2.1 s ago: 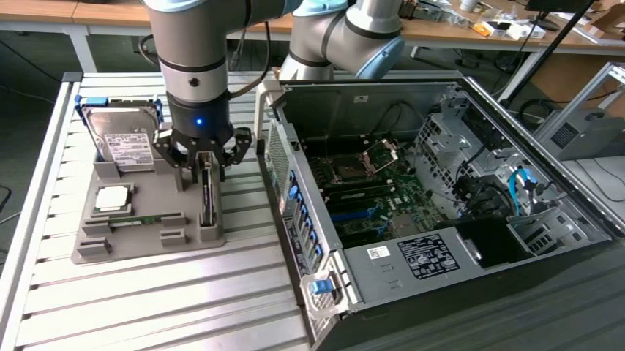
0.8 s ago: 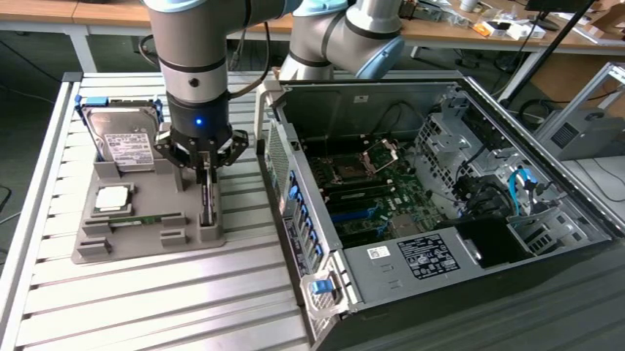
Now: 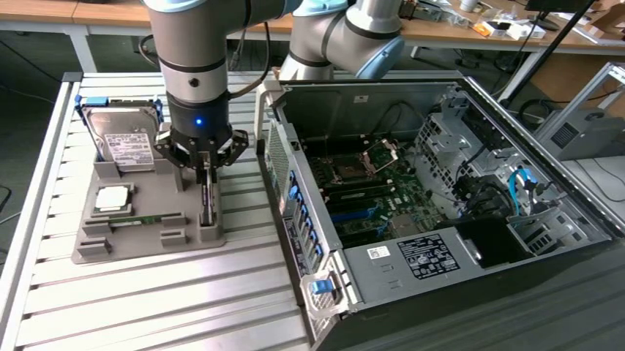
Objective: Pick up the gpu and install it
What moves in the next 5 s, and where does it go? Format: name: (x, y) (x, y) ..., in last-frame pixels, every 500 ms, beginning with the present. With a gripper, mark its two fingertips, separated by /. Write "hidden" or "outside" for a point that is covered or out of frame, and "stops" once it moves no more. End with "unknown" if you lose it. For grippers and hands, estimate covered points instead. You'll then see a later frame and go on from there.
gripper: (213, 178)/(203, 179) (214, 178)/(203, 179) (213, 176)/(202, 177) (213, 175)/(202, 176) (213, 174)/(202, 175) (213, 173)/(202, 173) (213, 171)/(202, 172) (213, 170)/(202, 171) (213, 169)/(202, 169) stops

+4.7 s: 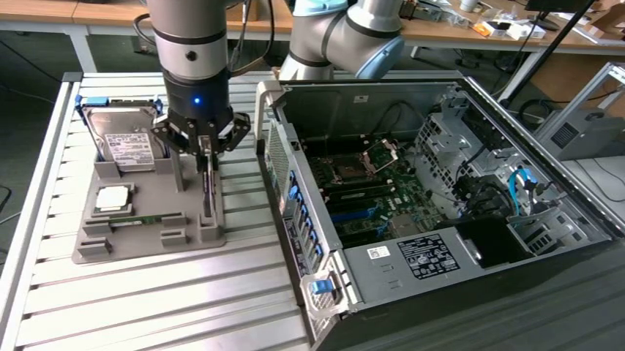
graphics card: (207, 174) (207, 172) (207, 171) (207, 169) (207, 168) (207, 166) (207, 165) (207, 164) stops
gripper: (213, 165)/(201, 166) (213, 164)/(201, 164) (213, 162)/(201, 162) (212, 160)/(201, 161) (212, 159)/(201, 159) (212, 157)/(200, 158) (212, 156)/(200, 156) (212, 154)/(200, 155) stops

